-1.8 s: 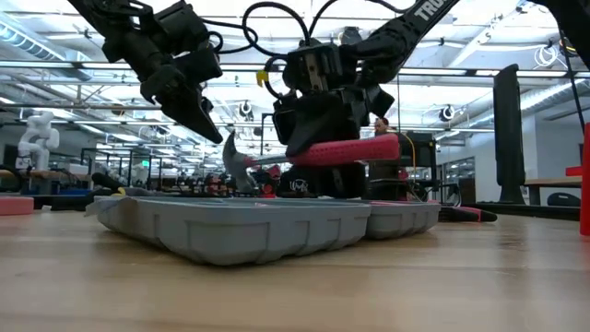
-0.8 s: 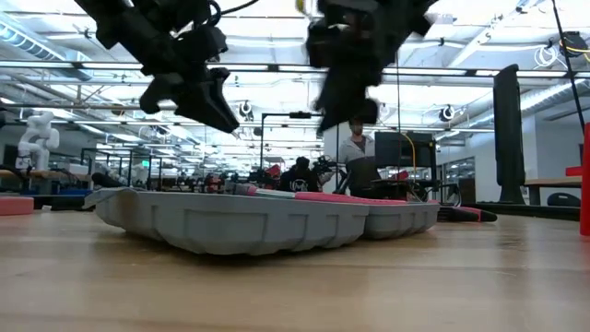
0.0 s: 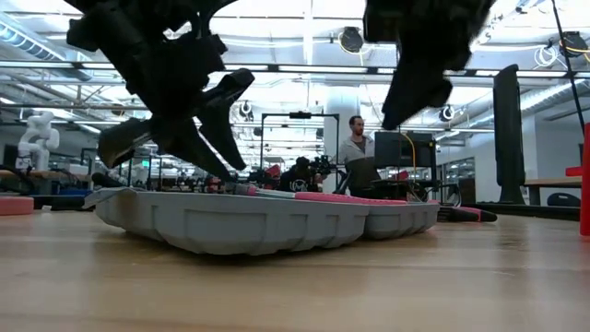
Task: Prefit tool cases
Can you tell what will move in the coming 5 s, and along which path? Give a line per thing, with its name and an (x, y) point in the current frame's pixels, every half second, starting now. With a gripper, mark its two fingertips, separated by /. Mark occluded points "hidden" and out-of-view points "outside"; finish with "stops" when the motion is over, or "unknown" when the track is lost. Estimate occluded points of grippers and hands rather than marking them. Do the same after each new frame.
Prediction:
pink-handled claw hammer: (315, 195) (315, 195) (315, 195) (314, 195) (311, 197) (308, 198) (307, 198) (300, 198) (286, 197) (279, 195) (268, 196)
gray plastic tool case: (264, 222) (264, 222) (269, 222) (256, 224) (230, 226) (204, 229) (194, 230) (192, 230) (187, 231) (183, 234) (180, 235)
pink utility knife: hidden hidden (396, 202) (393, 201) (387, 199) (380, 196) (380, 196) (379, 196) (373, 199) (366, 205) (361, 208)
robot's left gripper: (240, 171)/(229, 180) (236, 177)/(223, 186) (241, 203)/(228, 212) (258, 158)/(248, 166) (281, 131)/(273, 138) (291, 104)/(286, 110) (281, 128)/(273, 131) (300, 165)/(292, 167) (314, 196)/(307, 199) (330, 187)/(324, 190) (323, 144)/(319, 146)
robot's right gripper: (386, 114)/(386, 127) (372, 174)/(369, 179) (362, 221)/(359, 222) (352, 191)/(353, 196) (319, 155)/(319, 155) (319, 138)/(319, 138) (399, 161)/(400, 161) (380, 196)/(380, 196) (356, 191)/(356, 191) (323, 175)/(323, 175) (321, 148)/(321, 148)

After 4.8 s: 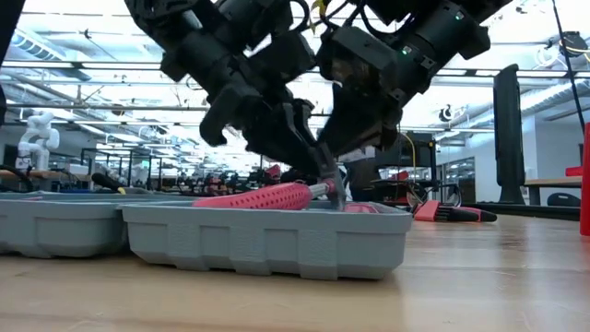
pink-handled claw hammer: (275, 194) (258, 199) (249, 188) (249, 188) (230, 194) (212, 200) (205, 203) (199, 202) (194, 202) (191, 202) (237, 202)
gray plastic tool case: (180, 235) (180, 235) (175, 234) (176, 234) (164, 234) (152, 234) (147, 234) (139, 231) (132, 230) (130, 230) (170, 226)
pink utility knife: (361, 208) (360, 208) (353, 207) (355, 207) (318, 207) (282, 207) (260, 200) (258, 201) (259, 204) stops
robot's left gripper: (332, 162)/(328, 165) (286, 174)/(280, 177) (260, 190)/(252, 191) (261, 194)/(253, 195) (267, 203)/(259, 204) (285, 172)/(280, 173) (178, 168)/(169, 168) (177, 198)/(167, 195) (191, 182)/(184, 182) (126, 186)/(113, 183) (142, 181)/(132, 177)
robot's right gripper: (311, 162)/(311, 162) (354, 183)/(354, 183) (330, 205)/(330, 205) (337, 208)/(337, 208) (307, 196)/(307, 196) (260, 132)/(260, 132) (291, 183)/(291, 183) (275, 200)/(275, 200) (247, 171)/(247, 171) (257, 178)/(257, 178) (288, 243)/(288, 243)

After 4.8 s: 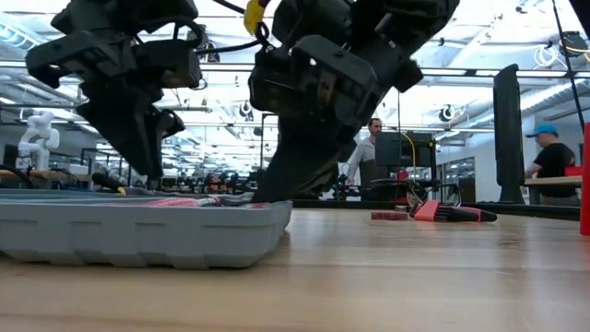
pink-handled claw hammer: (189, 202) (308, 202) (381, 202) (385, 202) (387, 200) (378, 195) stops
gray plastic tool case: (129, 230) (232, 220) (320, 216) (326, 218) (341, 218) (340, 218) stops
pink utility knife: (255, 206) hidden (420, 203) (427, 202) (438, 202) (438, 202) (438, 202) (438, 202) (438, 202) (439, 202) (434, 197)
robot's left gripper: (154, 177)/(145, 173) (162, 194)/(154, 192) (222, 203)/(218, 204) (238, 219)/(235, 220) (244, 221)/(241, 222) (243, 222)/(241, 223) (244, 221)/(242, 223) (255, 217)/(253, 219) (258, 238)/(257, 240) stops
robot's right gripper: (270, 236)/(270, 236) (340, 230)/(340, 230) (365, 170)/(365, 170) (343, 183)/(346, 184) (356, 193)/(363, 192) (344, 213)/(354, 214) (322, 199)/(333, 208) (284, 137)/(291, 162) (347, 176)/(355, 181) (377, 198)/(377, 198) (372, 219)/(372, 219)

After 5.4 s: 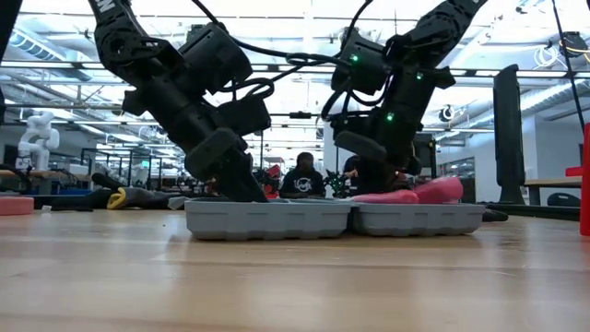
pink-handled claw hammer: (374, 197) (362, 197) (279, 186) (234, 186) (241, 191) (243, 191) (246, 190) (248, 190) (250, 191) (254, 192) (263, 188)
gray plastic tool case: (334, 219) (325, 219) (269, 217) (218, 217) (200, 219) (200, 219) (200, 219) (198, 219) (192, 220) (186, 219) (178, 217)
robot's left gripper: (258, 239)/(258, 239) (256, 240)/(256, 240) (258, 237)/(258, 237) (262, 235)/(262, 235) (267, 153)/(267, 153) (163, 183)/(163, 183) (164, 183)/(164, 183) (163, 186)/(163, 186) (138, 203)/(138, 203) (144, 190)/(144, 190) (155, 157)/(155, 157)
robot's right gripper: (354, 212)/(354, 212) (350, 199)/(350, 199) (367, 194)/(367, 194) (270, 102)/(271, 102) (311, 146)/(311, 146) (328, 200)/(328, 200) (315, 158)/(315, 158) (246, 141)/(250, 141) (231, 190)/(235, 185) (245, 197)/(245, 194) (248, 171)/(248, 171)

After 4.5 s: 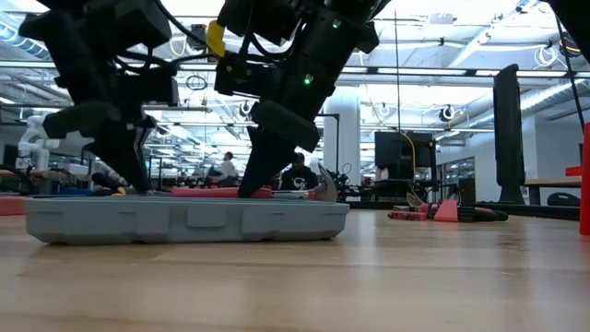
pink-handled claw hammer: (254, 192) (263, 188) (286, 189) (286, 189) (286, 189) (297, 173) (286, 157) (245, 162) (226, 168) (217, 161) (209, 172)
gray plastic tool case: (186, 219) (178, 217) (178, 217) (178, 217) (178, 217) (187, 217) (192, 218) (191, 218) (174, 219) (163, 219) (166, 219)
robot's left gripper: (144, 190)/(144, 190) (155, 157)/(155, 157) (151, 151)/(151, 151) (153, 150)/(153, 150) (153, 150)/(153, 150) (155, 149)/(155, 149) (145, 150)/(145, 150) (156, 65)/(156, 65) stops
robot's right gripper: (245, 197)/(245, 194) (248, 171)/(248, 171) (274, 156)/(275, 155) (285, 166)/(288, 163) (279, 198)/(282, 193) (287, 202)/(287, 200) (277, 143)/(279, 146) (238, 171)/(239, 174) (225, 185)/(226, 187) (210, 172)/(213, 176) (189, 163)/(194, 169)

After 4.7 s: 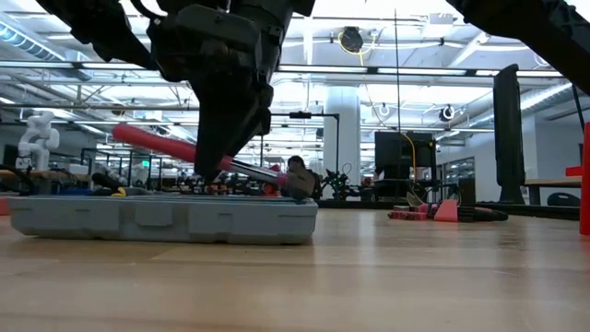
pink-handled claw hammer: (214, 160) (206, 179) (198, 197) hidden hidden hidden hidden hidden hidden hidden hidden
gray plastic tool case: (162, 219) (168, 219) (173, 219) (165, 220) (157, 220) (157, 220) (158, 220) (158, 220) (166, 220) (207, 218) (241, 216)
robot's left gripper: (157, 68)/(157, 68) (157, 68)/(157, 68) (156, 67)/(156, 67) (155, 66)/(155, 66) (155, 68)/(155, 68) (156, 70)/(156, 70) (157, 74)/(157, 74) (152, 112)/(152, 112) (191, 174)/(191, 174) (185, 189)/(185, 189) (181, 190)/(181, 190)
robot's right gripper: (203, 168)/(207, 172) (194, 174)/(199, 179) (190, 185)/(202, 192) (182, 160)/(185, 161) (172, 201)/(172, 201) (178, 178)/(178, 178) (192, 178)/(192, 178) (237, 89)/(237, 89) (252, 193)/(252, 193) (351, 189)/(351, 189) (250, 129)/(250, 129)

